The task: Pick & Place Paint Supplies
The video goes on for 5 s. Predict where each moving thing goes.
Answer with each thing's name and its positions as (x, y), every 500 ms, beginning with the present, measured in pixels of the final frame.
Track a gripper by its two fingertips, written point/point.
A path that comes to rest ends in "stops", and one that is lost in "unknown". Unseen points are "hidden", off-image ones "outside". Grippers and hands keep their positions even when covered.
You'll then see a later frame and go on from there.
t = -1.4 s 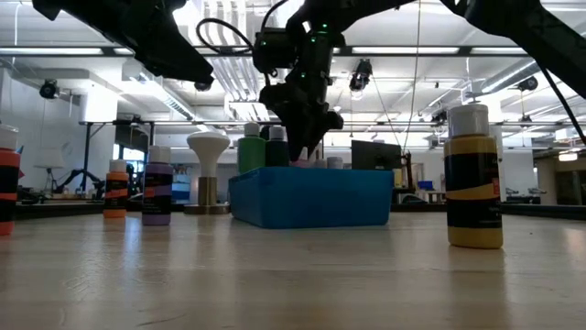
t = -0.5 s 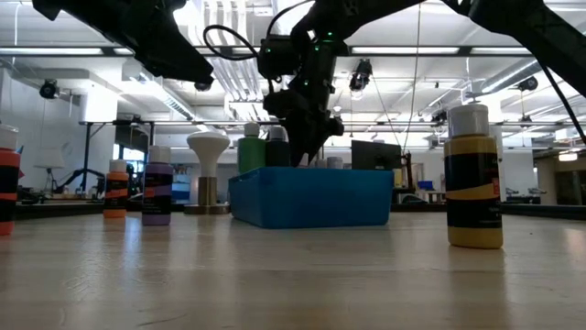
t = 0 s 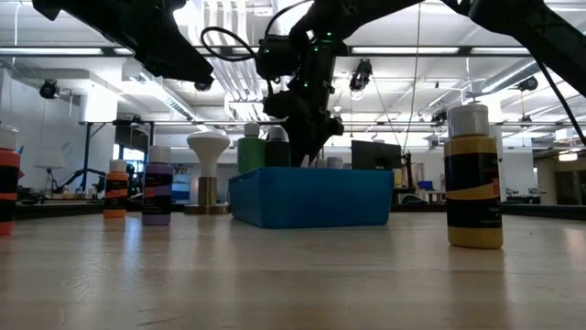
robot's left gripper: (212, 80)/(212, 70) (212, 80)/(212, 70) (212, 80)/(212, 70) (212, 80)/(212, 70) (212, 80)/(212, 70) (212, 80)/(212, 70) (212, 80)/(212, 70) (212, 81)/(212, 70) (210, 84)/(207, 74) (207, 87)/(200, 76) (208, 87)/(200, 75)
robot's right gripper: (295, 171)/(301, 172) (297, 172)/(303, 173) (297, 172)/(303, 174) (292, 170)/(302, 172) (295, 168)/(306, 170) (298, 169)/(309, 170) (296, 153)/(307, 155) (305, 121)/(314, 125) (336, 42)/(337, 51) (436, 25)/(424, 40) (472, 80)/(446, 96)

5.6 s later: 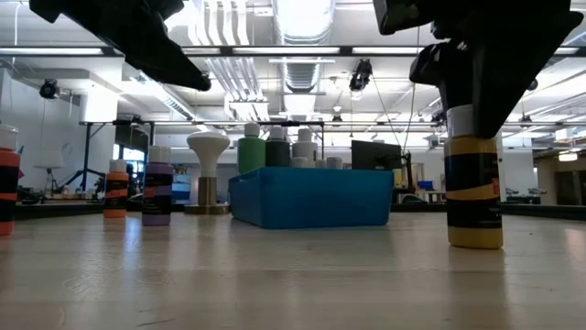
yellow paint bottle: (472, 178) (473, 178) (473, 178) (475, 178) (463, 145) (432, 122) (389, 146) (346, 169) (317, 186) (314, 189) (315, 190)
robot's right gripper: (484, 137)/(460, 144) (482, 135)/(463, 142) (480, 132)/(457, 143) (474, 134)/(461, 140) (479, 128)/(464, 135) (416, 23)/(405, 40) (335, 75)/(334, 81) (327, 136)/(327, 138) (310, 164)/(309, 165) (311, 168)/(311, 169) (313, 170)/(312, 171)

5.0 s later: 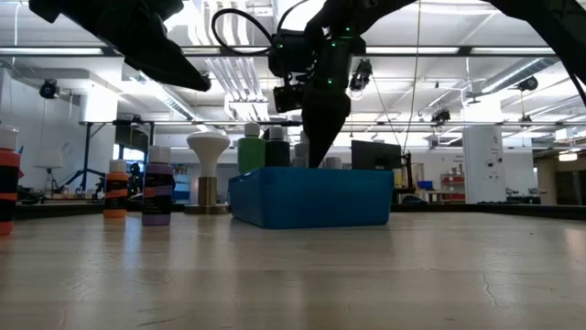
robot's left gripper: (207, 88)/(199, 77) (207, 88)/(199, 77) (207, 88)/(199, 77) (207, 87)/(199, 77) (209, 85)/(202, 76) (218, 70)/(216, 59) (216, 71)/(216, 63) (170, 73)/(173, 65) (112, 85)/(127, 84) (104, 114)/(117, 118) (107, 137)/(117, 144)
robot's right gripper: (313, 170)/(312, 171) (315, 172)/(313, 173) (310, 151)/(309, 153) (346, 94)/(344, 102) outside outside (489, 20)/(489, 20) outside stops

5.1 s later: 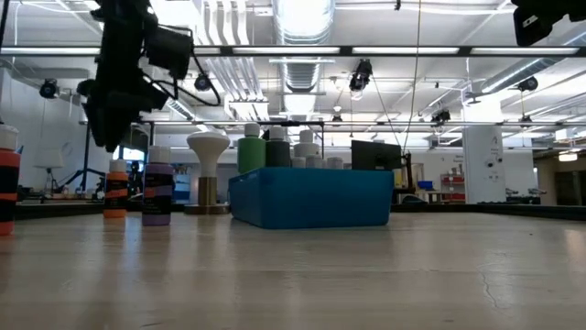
orange paint bottle: (115, 189) (115, 189) (115, 189) (115, 189) (115, 189) (114, 189) (129, 165) (153, 138) (186, 116) (222, 109) (244, 111)
robot's left gripper: (101, 145)/(111, 151) (108, 158)/(121, 162) (107, 173)/(120, 176) (114, 169)/(126, 171) (112, 169)/(120, 171) (113, 169)/(119, 170) (126, 146)/(131, 146) (146, 122)/(151, 120) (178, 98)/(182, 94) (222, 89)/(224, 84) (239, 95)/(236, 91)

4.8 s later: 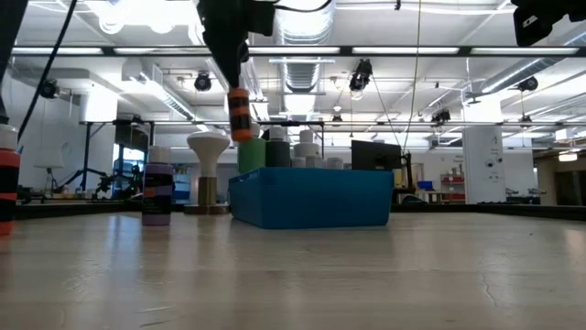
orange paint bottle: (239, 109) (251, 115) (262, 128) (271, 145) (275, 165) (274, 176) (274, 182) (277, 185) stops
robot's left gripper: (236, 91)/(235, 87) (249, 97)/(243, 95) (265, 98)/(254, 97) (274, 122)/(262, 123) (278, 143)/(266, 145) (282, 146)/(270, 148) (281, 157)/(269, 158) (278, 166)/(265, 167) (284, 165)/(270, 167) stops

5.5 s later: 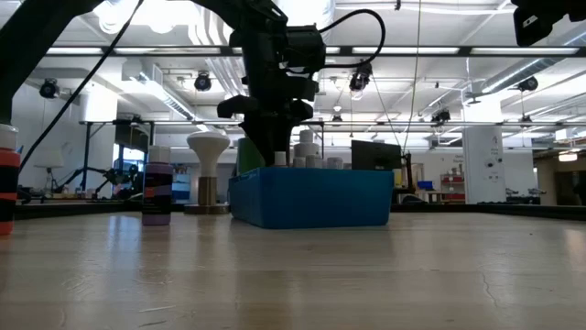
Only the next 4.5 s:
robot's left gripper: (282, 161)/(271, 163) (283, 161)/(272, 162) (280, 165)/(269, 165) (278, 167)/(267, 168) (282, 164)/(271, 165) (284, 163)/(270, 164) (287, 157)/(273, 159) (282, 123)/(270, 124) (246, 64)/(243, 59) (216, 57)/(215, 51)

